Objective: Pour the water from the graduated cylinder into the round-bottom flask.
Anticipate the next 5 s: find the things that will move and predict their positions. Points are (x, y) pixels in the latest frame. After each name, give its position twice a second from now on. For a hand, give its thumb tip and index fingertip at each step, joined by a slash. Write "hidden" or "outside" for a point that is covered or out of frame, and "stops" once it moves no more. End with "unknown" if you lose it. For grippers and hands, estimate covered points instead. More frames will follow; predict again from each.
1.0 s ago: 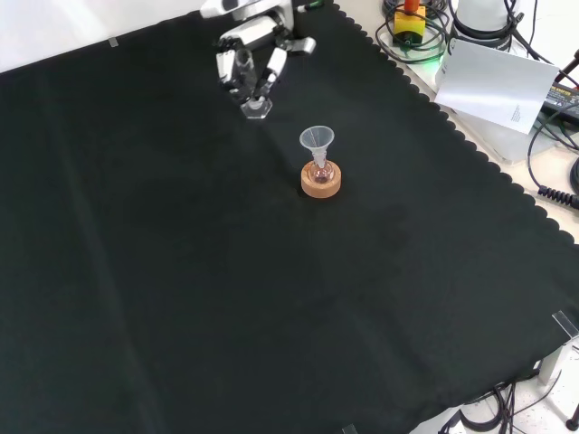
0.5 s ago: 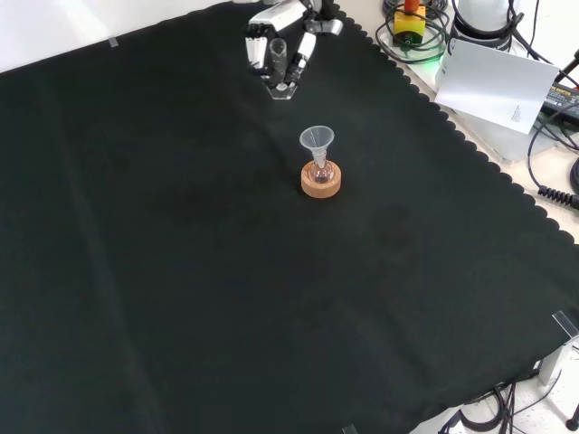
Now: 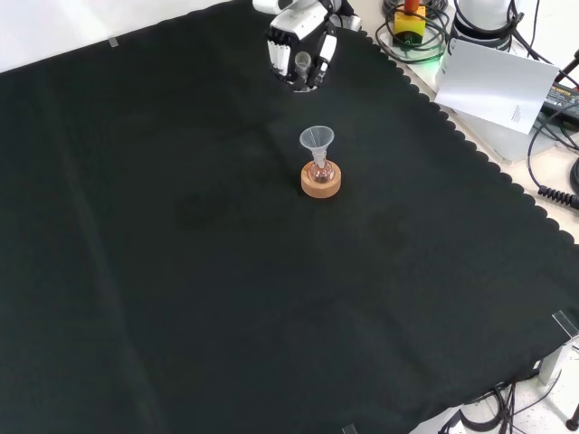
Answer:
clear graduated cylinder: (304, 71) (309, 75) (309, 82) (308, 87) (308, 85) (305, 80) (311, 92) stops
white five-fingered robot hand: (311, 83)/(294, 82) (321, 96)/(299, 93) (324, 101)/(301, 105) (324, 103)/(300, 110) (324, 101)/(300, 108) (322, 94)/(297, 101) (327, 105)/(303, 112) (325, 104)/(302, 110) (324, 100)/(301, 106) stops

